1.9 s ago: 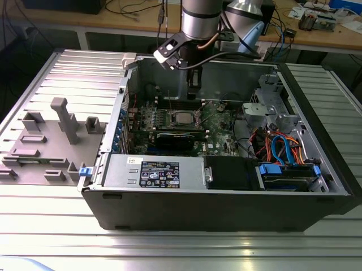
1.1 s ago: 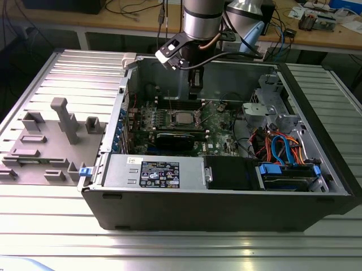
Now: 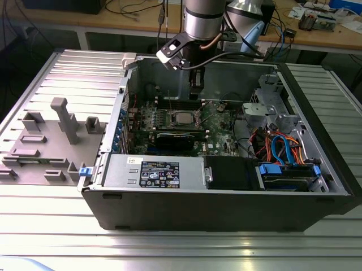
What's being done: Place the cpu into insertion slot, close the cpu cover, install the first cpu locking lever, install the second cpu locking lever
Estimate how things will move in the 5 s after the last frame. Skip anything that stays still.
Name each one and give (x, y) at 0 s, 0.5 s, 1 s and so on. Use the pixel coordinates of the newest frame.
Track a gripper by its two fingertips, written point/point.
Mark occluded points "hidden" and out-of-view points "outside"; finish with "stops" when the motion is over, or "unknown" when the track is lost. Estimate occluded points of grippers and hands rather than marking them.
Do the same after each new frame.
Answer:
gripper: (193, 99)/(193, 99) (193, 99)/(193, 99) (193, 99)/(193, 99) (194, 99)/(194, 99) (196, 99)/(196, 99) (197, 99)/(197, 99) (197, 99)/(197, 99) (197, 99)/(197, 99) (198, 99)/(198, 99) (200, 99)/(200, 99) (204, 100)/(204, 99)

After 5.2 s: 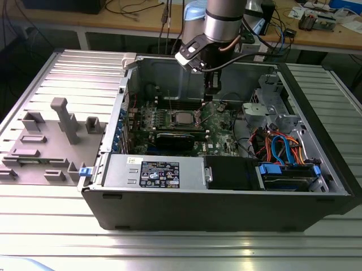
gripper: (207, 100)/(207, 100) (211, 101)/(211, 101) (216, 101)/(216, 101) (219, 102)/(219, 102) (221, 104)/(221, 103) (222, 104)/(222, 104) (221, 105)/(221, 105) (221, 106)/(221, 106) (219, 106)/(219, 106) (217, 106)/(217, 106) (214, 106)/(214, 106)

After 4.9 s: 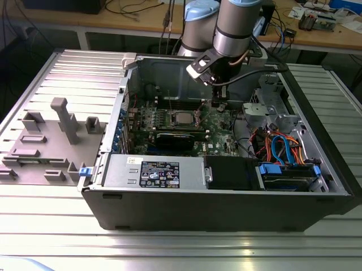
metal CPU socket cover: (203, 112) (202, 111) (202, 111) (201, 111) (201, 111) (200, 111) (199, 111) (198, 111) (197, 111) (192, 114) (188, 116)
gripper: (215, 106)/(215, 106) (212, 106)/(212, 106) (212, 106)/(212, 106) (212, 107)/(212, 107) (212, 107)/(212, 107) (210, 107)/(210, 107) (208, 107)/(208, 107) (207, 107)/(207, 107) stops

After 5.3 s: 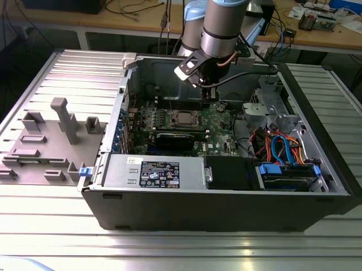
gripper: (205, 107)/(205, 107) (205, 107)/(205, 107) (204, 107)/(204, 107) (203, 107)/(203, 107) (201, 108)/(201, 107) (196, 108)/(196, 108) (193, 109)/(193, 109) (190, 111)/(190, 110) (186, 112)/(186, 112) (180, 113)/(180, 113) (178, 114)/(178, 114)

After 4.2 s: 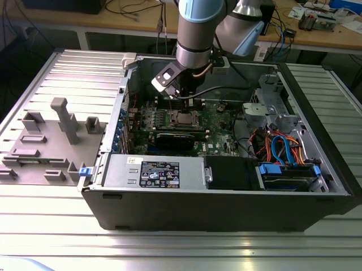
gripper: (184, 113)/(184, 113) (179, 113)/(179, 113) (178, 114)/(178, 114) (177, 116)/(177, 116) (176, 117)/(176, 117) (177, 115)/(177, 115) (178, 115)/(178, 115) (182, 115)/(182, 115) stops

